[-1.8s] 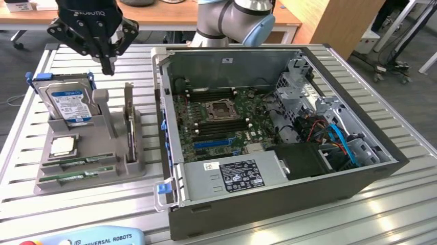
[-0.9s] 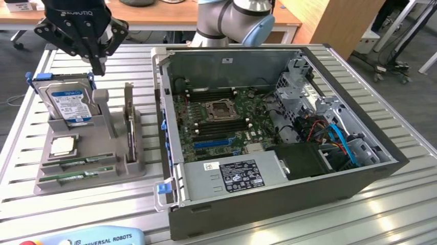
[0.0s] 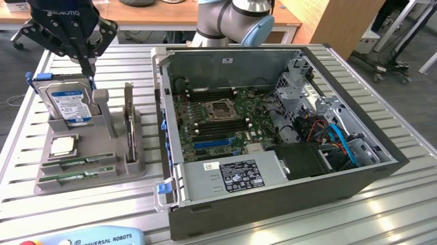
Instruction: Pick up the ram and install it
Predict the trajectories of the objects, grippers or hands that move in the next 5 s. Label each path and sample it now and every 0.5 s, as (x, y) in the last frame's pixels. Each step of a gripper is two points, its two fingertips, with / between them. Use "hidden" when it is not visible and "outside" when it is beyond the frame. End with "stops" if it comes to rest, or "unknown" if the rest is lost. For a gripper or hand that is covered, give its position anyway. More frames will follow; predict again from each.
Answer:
black Robotiq gripper: (87, 76)/(91, 76) (83, 76)/(86, 76) (77, 76)/(81, 76) (70, 77)/(74, 77) (65, 78)/(69, 78) (60, 79)/(64, 79) (59, 79)/(62, 79) (58, 80)/(62, 80) stops

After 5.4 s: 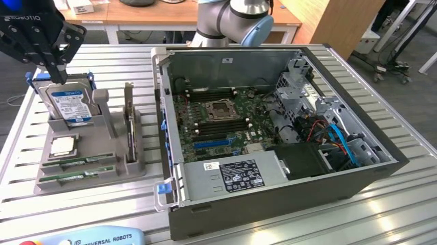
black Robotiq gripper: (57, 83)/(61, 83) (57, 83)/(61, 83) (57, 84)/(61, 84) (57, 86)/(60, 86) (56, 89)/(60, 89) (56, 92)/(59, 92) stops

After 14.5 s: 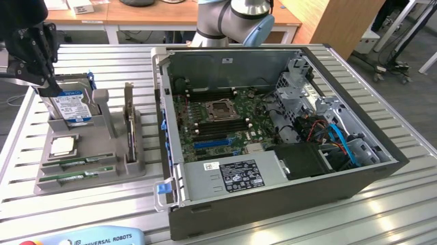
black Robotiq gripper: (51, 96)/(53, 94) (51, 97)/(53, 95) (51, 98)/(53, 96) (51, 101)/(53, 99) (51, 104)/(53, 102) (51, 106)/(53, 104) (51, 109)/(53, 107) (51, 110)/(53, 108) (52, 110)/(53, 108) stops

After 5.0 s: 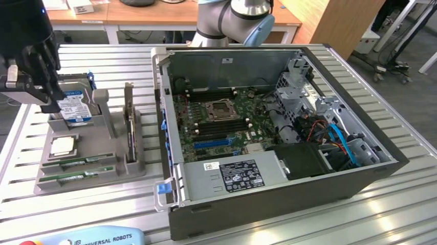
black Robotiq gripper: (51, 113)/(51, 111) (51, 113)/(51, 111) (51, 114)/(51, 112) (52, 114)/(53, 112) (57, 114)/(57, 112) (61, 114)/(62, 112) (63, 115)/(64, 113) (64, 116)/(65, 113) (65, 118)/(66, 116) stops

